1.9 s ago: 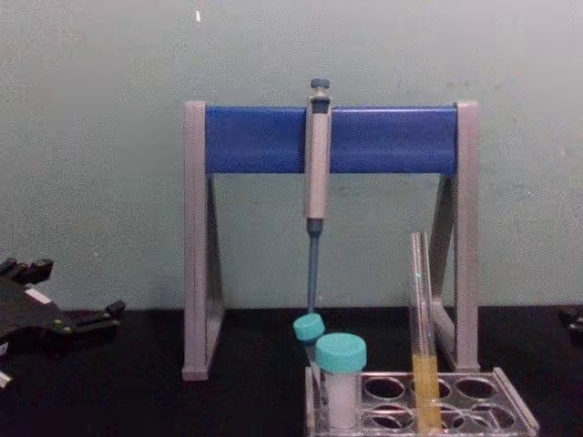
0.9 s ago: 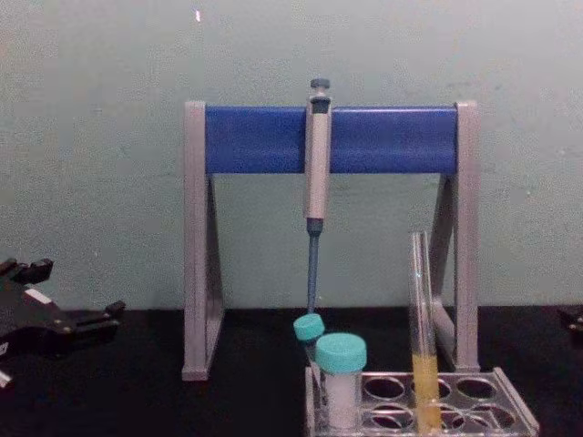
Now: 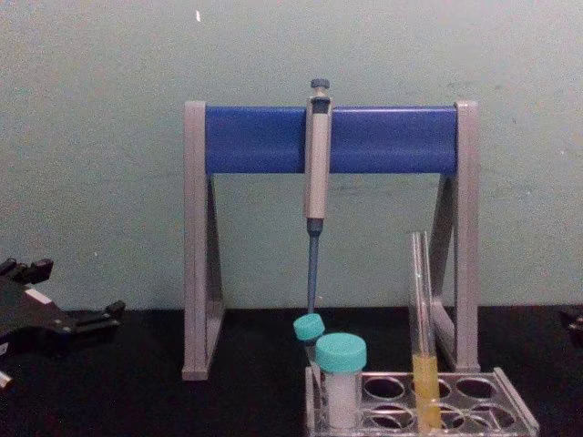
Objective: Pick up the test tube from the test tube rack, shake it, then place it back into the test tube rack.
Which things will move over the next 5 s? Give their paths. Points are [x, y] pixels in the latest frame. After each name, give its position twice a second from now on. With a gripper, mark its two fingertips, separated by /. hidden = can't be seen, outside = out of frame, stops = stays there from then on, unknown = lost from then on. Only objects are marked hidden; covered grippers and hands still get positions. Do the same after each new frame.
glass test tube with yellow liquid: [424, 340] [424, 340] [424, 340] [424, 340] [424, 340] [424, 340] [424, 340] [424, 340] [421, 340] [424, 334] [432, 324]
robot's right gripper: [565, 312]/outside [564, 312]/outside [532, 300]/outside [462, 297]/[527, 274] [406, 313]/[467, 293] [381, 321]/[441, 300] [372, 320]/[432, 297] [376, 317]/[427, 298] [392, 312]/[415, 303] [398, 310]/[412, 305] [404, 295]/[418, 289]

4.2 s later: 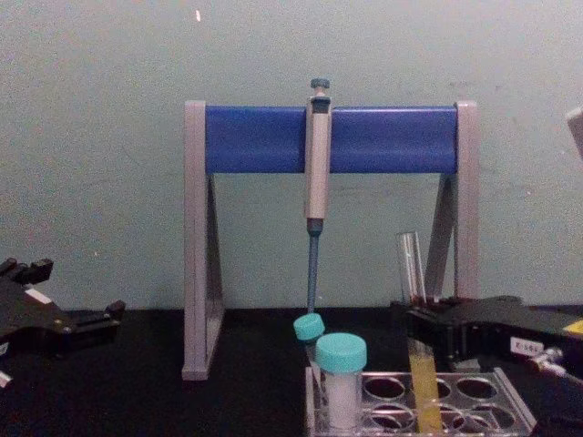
glass test tube with yellow liquid: [420, 340] [427, 330] [435, 320] [450, 255] [436, 205] [428, 209] [468, 209] [459, 209] [436, 209] [429, 209] [445, 208]
robot's right gripper: [398, 310]/[412, 305] [398, 310]/[412, 305] [413, 285]/[427, 280] [434, 222]/[449, 217] [421, 172]/[436, 168] [413, 178]/[428, 173] [452, 174]/[468, 169] [462, 204]/[477, 198] [407, 191]/[422, 186] [415, 177]/[430, 172] [431, 176]/[447, 172]

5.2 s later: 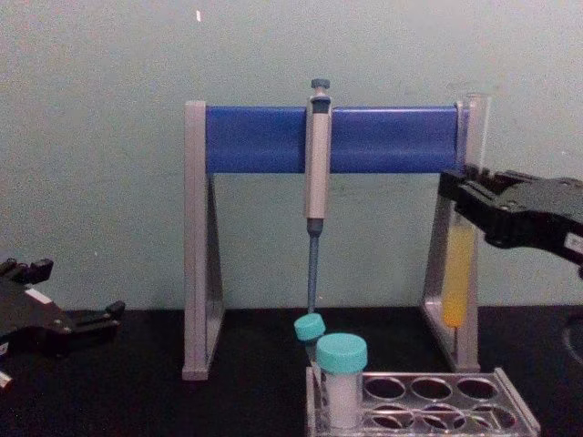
glass test tube with yellow liquid: [465, 210] [483, 245] [415, 229] [429, 218] [446, 211] [474, 220] [481, 241] [433, 230] [435, 202] [439, 204] [441, 206]
robot's right gripper: [451, 179]/[467, 174] [461, 209]/[477, 202] [399, 191]/[414, 186] [421, 175]/[436, 170] [426, 177]/[441, 172] [449, 177]/[465, 172] [467, 206]/[483, 200] [411, 196]/[426, 192] [422, 168]/[437, 166] [428, 172]/[443, 169] [428, 172]/[443, 169]

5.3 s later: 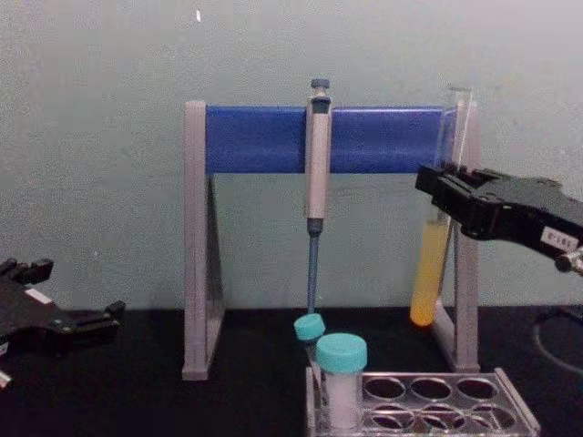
glass test tube with yellow liquid: [440, 207] [439, 209] [446, 236] [453, 262] [445, 269] [441, 287] [440, 307] [439, 323] [437, 333] [436, 341] [434, 341]
robot's right gripper: [426, 173]/[441, 170] [425, 175]/[440, 172] [435, 198]/[450, 193] [438, 224]/[453, 219] [430, 232]/[445, 227] [426, 251]/[441, 246] [425, 270]/[440, 265] [425, 286]/[440, 282] [422, 299]/[437, 295] [421, 312]/[436, 307] [420, 314]/[434, 309]

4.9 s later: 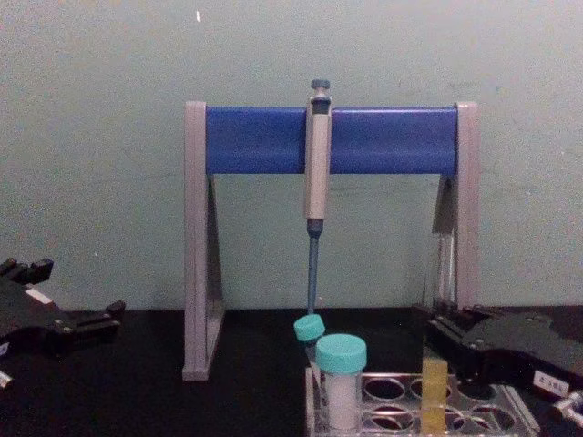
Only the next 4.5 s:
glass test tube with yellow liquid: [435, 341] [427, 341] stops
robot's right gripper: [420, 314]/[434, 309] [415, 318]/[437, 309] [398, 322]/[450, 303] [393, 324]/[457, 301] [451, 320]/[519, 294] [550, 337]/outside [542, 387]/outside [539, 392]/outside stops

